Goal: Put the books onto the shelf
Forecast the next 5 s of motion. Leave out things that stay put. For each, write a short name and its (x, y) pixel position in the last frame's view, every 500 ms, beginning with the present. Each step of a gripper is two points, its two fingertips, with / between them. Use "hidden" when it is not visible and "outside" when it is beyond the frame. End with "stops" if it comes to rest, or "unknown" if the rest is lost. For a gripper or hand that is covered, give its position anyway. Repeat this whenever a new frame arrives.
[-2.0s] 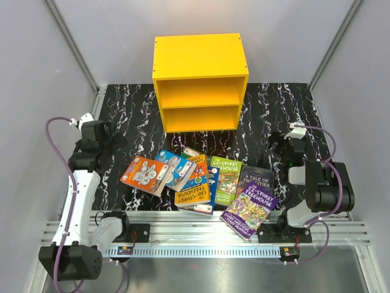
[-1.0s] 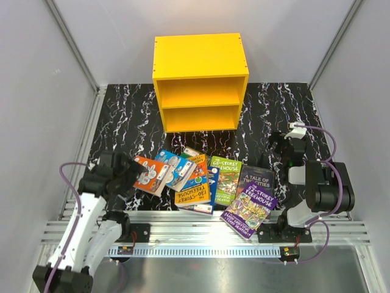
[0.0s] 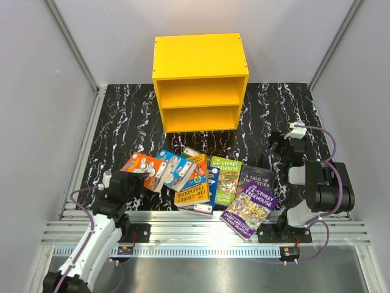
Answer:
orange paperback book: (146, 172) (147, 156) (155, 142) (183, 132) (211, 122) (222, 119) (221, 122) (211, 108) (190, 97) (179, 92) (181, 93)
robot's left gripper: (147, 182)/(147, 175) (140, 172)/(141, 170) (155, 147)/(157, 145) (199, 119)/(201, 118) (213, 123)/(215, 121) (217, 125)/(219, 124) (204, 130)/(213, 126) (155, 138)/(169, 133) (138, 159)/(151, 153) (130, 169)/(142, 164) (133, 169)/(146, 164)
robot's right gripper: (271, 136)/(289, 140) (274, 135)/(293, 140) (280, 97)/(297, 107) (273, 124)/(288, 131) (248, 131)/(251, 144) (229, 137)/(231, 143) (227, 137)/(228, 139) (218, 119)/(219, 123) (196, 105)/(197, 108) (183, 102)/(184, 105) (179, 96)/(188, 110)

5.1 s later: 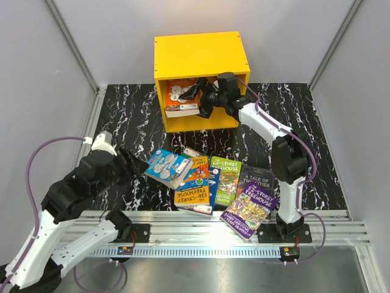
orange paperback book: (182, 94) (183, 95) (183, 95) (183, 95) (185, 92) (181, 85) stops
light blue paperback book: (167, 168) (167, 168) (167, 168) (167, 168) (167, 168) (167, 168) (167, 168) (168, 167) (168, 167) (165, 160) (170, 159)
robot's left gripper: (135, 169)/(147, 164) (139, 167)/(152, 162) (139, 168)/(151, 162) (135, 172)/(147, 167) (135, 174)/(148, 169) (137, 173)/(151, 169) (142, 174)/(158, 169) (155, 188)/(168, 176) (159, 191)/(169, 175) (162, 176)/(163, 173) (164, 163)/(164, 163)
robot's right gripper: (180, 98)/(191, 112) (185, 113)/(199, 125) (193, 115)/(205, 123) (199, 117)/(201, 118) (198, 109)/(201, 111) (187, 101)/(189, 103) (195, 108)/(211, 118) (213, 131)/(231, 139) (223, 143)/(243, 148) (227, 148)/(247, 152) (222, 148)/(241, 152)

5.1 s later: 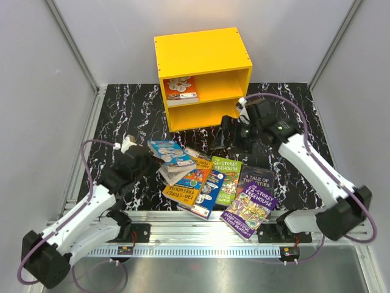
light blue paperback book: (172, 159) (177, 165) (184, 160) (191, 155) (196, 152) (197, 150) (197, 150) (198, 147) (197, 129) (197, 112) (195, 96)
yellow 130-Storey Treehouse book: (188, 180) (189, 181) (191, 181) (194, 181) stops
dark blue paperback book: (202, 192) (202, 192) (205, 193) (207, 195) stops
robot's left gripper: (162, 161)/(162, 161) (167, 180)/(167, 180) (179, 174)/(179, 174) (183, 169)/(183, 169) (186, 165)/(186, 165) (187, 165)/(187, 165) (187, 164)/(187, 164) (184, 166)/(186, 165) (157, 177)/(169, 170) (149, 185)/(161, 179) (146, 190)/(158, 183)
robot's right gripper: (211, 147)/(229, 152) (191, 150)/(204, 159) (184, 150)/(197, 159) (185, 151)/(199, 158) (192, 150)/(207, 156) (202, 153)/(212, 156) (207, 160)/(212, 162) (205, 154)/(208, 156) (201, 120)/(204, 121) (203, 119)/(205, 121) (204, 103)/(206, 106)

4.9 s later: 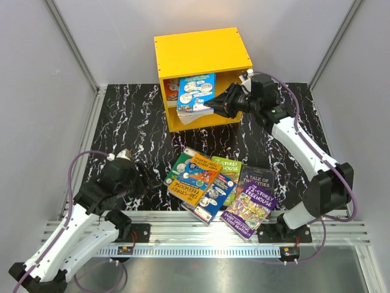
light blue paperback book: (196, 96) (188, 90) (185, 82) (185, 82) (184, 82) (184, 82) (184, 80) stops
robot's left gripper: (147, 189)/(158, 183) (145, 191)/(157, 185) (145, 191)/(157, 185) (147, 191)/(160, 186) (150, 190)/(162, 185) (149, 190)/(161, 185) (149, 191)/(161, 186) (154, 188)/(167, 184) (175, 166)/(186, 163) (184, 169)/(194, 166) (186, 174)/(195, 170)
robot's right gripper: (205, 105)/(207, 108) (197, 103)/(198, 105) (189, 87)/(193, 98) (194, 93)/(204, 108) (200, 95)/(202, 97) (198, 105)/(200, 108) (193, 94)/(194, 97) (203, 111)/(215, 124) (215, 158)/(230, 169) (200, 170)/(216, 180) (208, 177)/(209, 177)

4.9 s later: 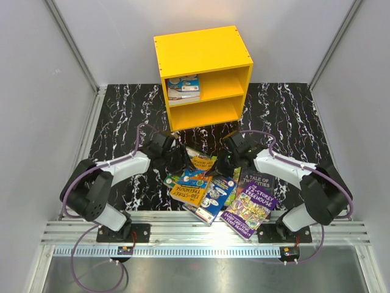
yellow 130-Storey Treehouse book: (194, 180) (190, 157) (195, 135) (197, 127) (198, 124) (197, 125) (194, 125) (188, 119) (189, 114) (192, 115) (198, 118)
robot's left gripper: (186, 174)/(196, 169) (183, 154)/(191, 149) (189, 138)/(187, 134) (190, 133)/(178, 130) (192, 133)/(180, 129) (193, 129)/(185, 125) (194, 123)/(194, 122) (187, 118)/(188, 116) (189, 112)/(190, 110) (191, 112)/(191, 110) (199, 113)/(200, 111)
robot's right gripper: (208, 176)/(210, 177) (202, 152)/(204, 153) (207, 127)/(208, 129) (214, 118)/(214, 119) (214, 112)/(213, 114) (210, 117)/(210, 119) (208, 114)/(210, 125) (217, 133)/(219, 146) (215, 128)/(219, 143) (215, 125)/(215, 129) (215, 125)/(215, 129)

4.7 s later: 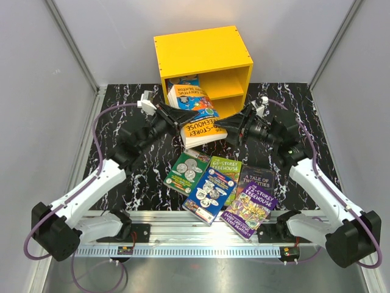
yellow 130-Storey Treehouse book: (197, 116) (199, 119) (199, 118) (200, 101) (206, 89) (198, 79) (188, 71) (185, 70) (189, 76) (192, 82) (194, 82)
robot's left gripper: (197, 113)/(197, 111) (198, 117)/(201, 110) (155, 147)/(164, 137) (148, 163)/(159, 153) (148, 165)/(160, 154) (149, 167)/(162, 157) (146, 172)/(159, 163) (147, 175)/(161, 166) (149, 176)/(164, 167) (149, 178)/(163, 168) (148, 179)/(161, 169)
robot's right gripper: (215, 123)/(215, 131) (215, 126)/(215, 129) (213, 123)/(214, 126) (210, 106)/(211, 109) (220, 92)/(220, 96) (208, 86)/(209, 89) (196, 75)/(197, 78) (191, 75)/(197, 88) (189, 93)/(198, 107) (196, 92)/(205, 105) (204, 87)/(211, 100)

